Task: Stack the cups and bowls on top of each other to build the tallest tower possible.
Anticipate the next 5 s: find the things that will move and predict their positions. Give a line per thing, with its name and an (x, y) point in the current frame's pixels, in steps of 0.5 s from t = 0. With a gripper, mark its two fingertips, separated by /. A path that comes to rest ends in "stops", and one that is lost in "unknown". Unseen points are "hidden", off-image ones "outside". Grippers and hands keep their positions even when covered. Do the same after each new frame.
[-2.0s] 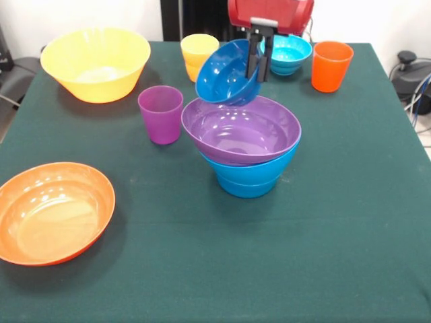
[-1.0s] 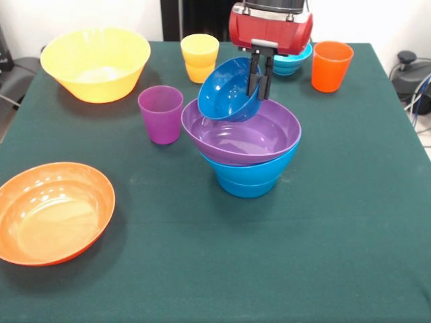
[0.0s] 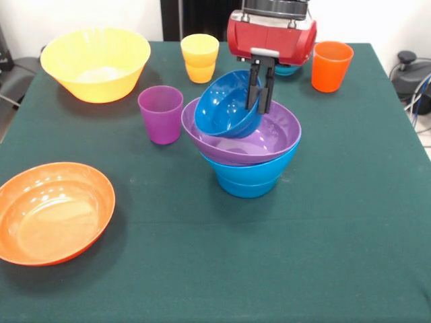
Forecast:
small dark blue bowl: (228, 104) (228, 114) (228, 119) (231, 120) (251, 127) (263, 125) stops
gripper: (259, 112)/(259, 112) (258, 123)/(258, 123) (258, 129)/(258, 129) (258, 129)/(258, 129) (272, 132)/(243, 126) (273, 133)/(244, 127) (273, 132)/(243, 126) (252, 109)/(221, 103) (225, 78)/(193, 72) (173, 95)/(144, 89) (130, 141)/(100, 135)

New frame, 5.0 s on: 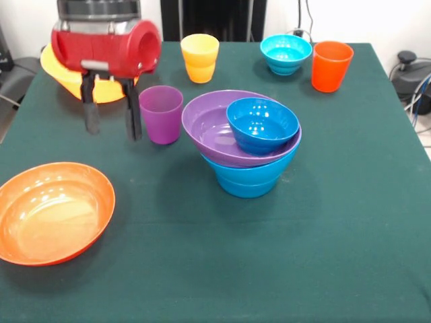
gripper: (130, 141)/(100, 135) (142, 164)/(112, 160) (160, 184)/(129, 182) (163, 196)/(130, 195) (162, 194)/(128, 193) (151, 195)/(115, 195) (131, 216)/(94, 216) (132, 227)/(98, 226) (127, 222)/(94, 220) (117, 208)/(85, 205) (121, 210)/(91, 207)

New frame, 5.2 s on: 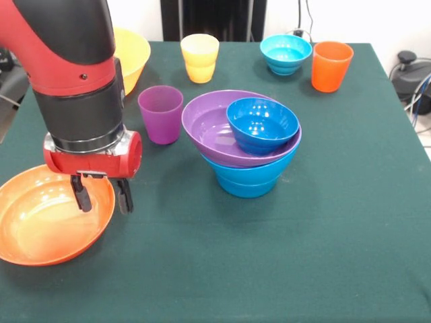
shallow orange bowl: (53, 214) (53, 214) (53, 214) (49, 215) (37, 216) (22, 217) (27, 205) (49, 170) (72, 122) (91, 75) (136, 35)
gripper: (124, 211)/(94, 209) (130, 214)/(102, 212) (129, 216)/(102, 214) (120, 221)/(93, 218) (97, 224)/(89, 223) (85, 226)/(79, 225) (88, 207)/(84, 207) (101, 166)/(101, 166) (128, 115)/(128, 115) (146, 64)/(146, 64) (195, 13)/(195, 13)

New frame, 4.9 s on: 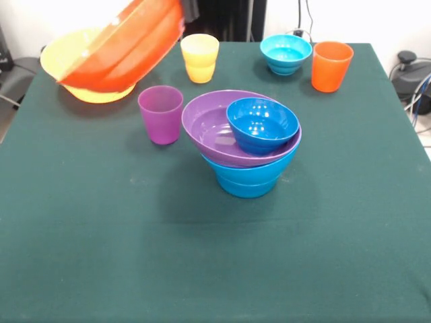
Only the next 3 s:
shallow orange bowl: (123, 39) (183, 25) (232, 36) (258, 61) (261, 65) (249, 61) (223, 62)
gripper: (184, 22)/(184, 22) outside (293, 17)/(293, 17) (315, 45)/(315, 45) (315, 54)/(315, 54) (302, 55)/(302, 55) (275, 62)/(275, 62)

